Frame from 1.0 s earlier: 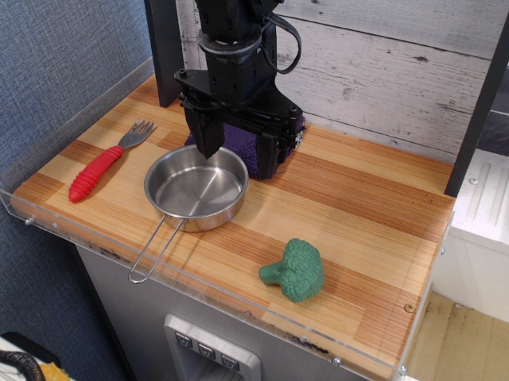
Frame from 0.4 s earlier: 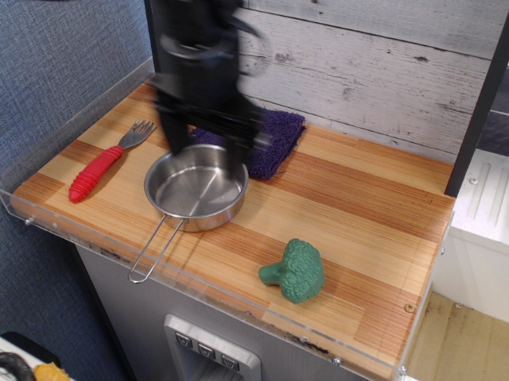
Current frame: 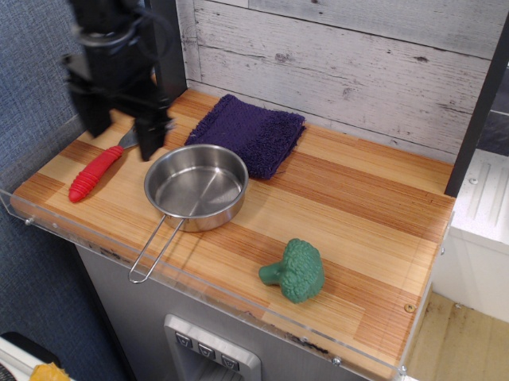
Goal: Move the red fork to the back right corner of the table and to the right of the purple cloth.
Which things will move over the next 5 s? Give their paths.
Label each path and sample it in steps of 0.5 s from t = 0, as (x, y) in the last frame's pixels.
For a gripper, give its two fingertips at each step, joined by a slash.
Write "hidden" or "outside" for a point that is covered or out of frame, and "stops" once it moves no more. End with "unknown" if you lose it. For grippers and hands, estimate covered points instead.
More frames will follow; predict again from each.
red-handled fork: (110, 159) (110, 159) (110, 159) (111, 160) (118, 164) (77, 126) (165, 78) (268, 104) (330, 144) (361, 177) (367, 183)
black robot gripper: (97, 136)/(148, 159) (78, 158)/(124, 175) (60, 171)/(105, 183) (66, 182)/(106, 195) (83, 186)/(107, 195) (38, 153)/(68, 163) (126, 108)/(157, 117) (242, 132)/(273, 139) (305, 171)/(336, 178) (332, 203)/(363, 212) (339, 210)/(369, 218)

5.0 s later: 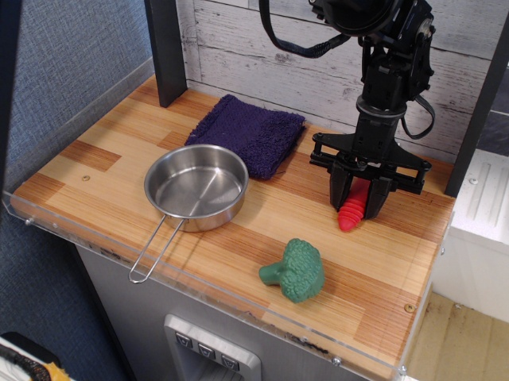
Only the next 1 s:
black robot gripper: (339, 210)/(369, 218) (318, 181)/(366, 193) (293, 133)/(358, 150)

